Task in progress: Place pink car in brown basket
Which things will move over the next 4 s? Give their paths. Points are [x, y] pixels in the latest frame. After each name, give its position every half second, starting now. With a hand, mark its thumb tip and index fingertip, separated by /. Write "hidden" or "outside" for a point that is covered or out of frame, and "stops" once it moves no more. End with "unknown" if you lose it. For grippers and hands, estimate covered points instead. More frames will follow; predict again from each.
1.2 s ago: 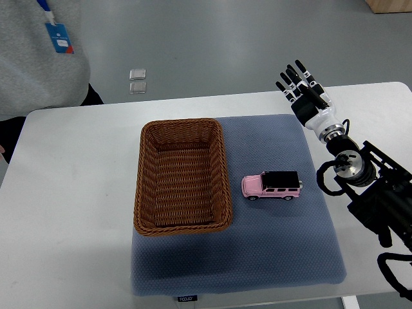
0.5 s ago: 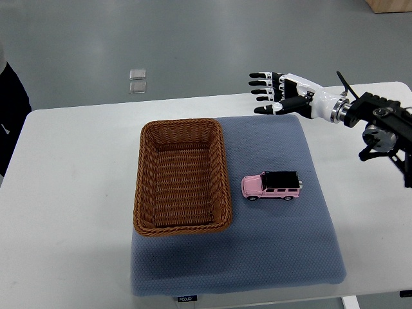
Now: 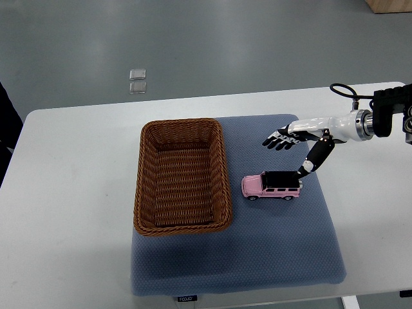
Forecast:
pink toy car: [272, 185] [272, 185] [272, 186] [276, 181] [258, 123] [203, 138] [176, 158] [171, 170] [171, 173]
black and white robot hand: [297, 176]/[263, 144] [285, 194]/[261, 160] [278, 199]/[258, 166] [281, 190]/[268, 166] [265, 132]/[254, 106] [209, 144]/[198, 118] [185, 165]/[171, 137] [187, 179]/[167, 147] [211, 107]/[205, 71]

